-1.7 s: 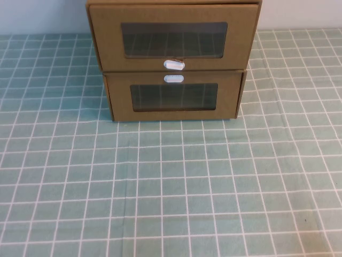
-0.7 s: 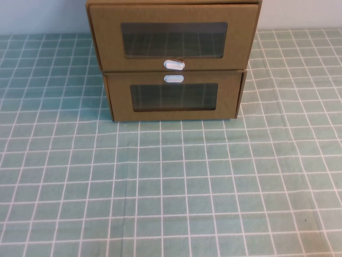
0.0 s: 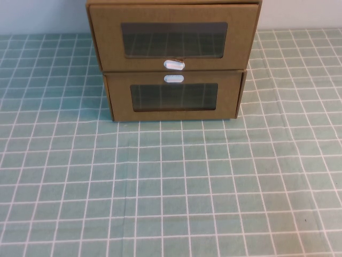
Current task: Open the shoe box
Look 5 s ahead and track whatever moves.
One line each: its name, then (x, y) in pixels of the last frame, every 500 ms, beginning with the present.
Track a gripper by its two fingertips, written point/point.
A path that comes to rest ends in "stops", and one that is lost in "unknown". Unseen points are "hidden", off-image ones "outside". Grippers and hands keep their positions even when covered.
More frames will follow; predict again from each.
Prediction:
right gripper: outside outside outside outside outside (227, 126)/(232, 118) (207, 90)/(220, 78) (191, 85)/(208, 72) (187, 85)/(204, 72) (184, 87)/(201, 75) (178, 88)/(194, 77)

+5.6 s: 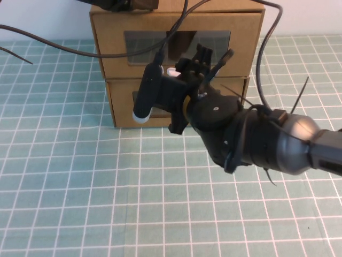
brown cardboard shoe box drawer with window and white handle: (177, 46) (176, 45) (177, 52) (178, 58) (180, 64) (178, 67) stops
right gripper: (167, 80)/(178, 67) (169, 75)/(174, 67) (171, 92)/(175, 85) (173, 109)/(177, 103) (175, 124)/(179, 118) (167, 136)/(181, 116) (195, 124)/(214, 95) outside outside outside outside

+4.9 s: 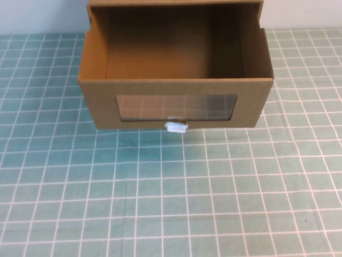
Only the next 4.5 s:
left gripper: outside outside (1, 226)/(6, 226) (5, 236)/(12, 238) stops

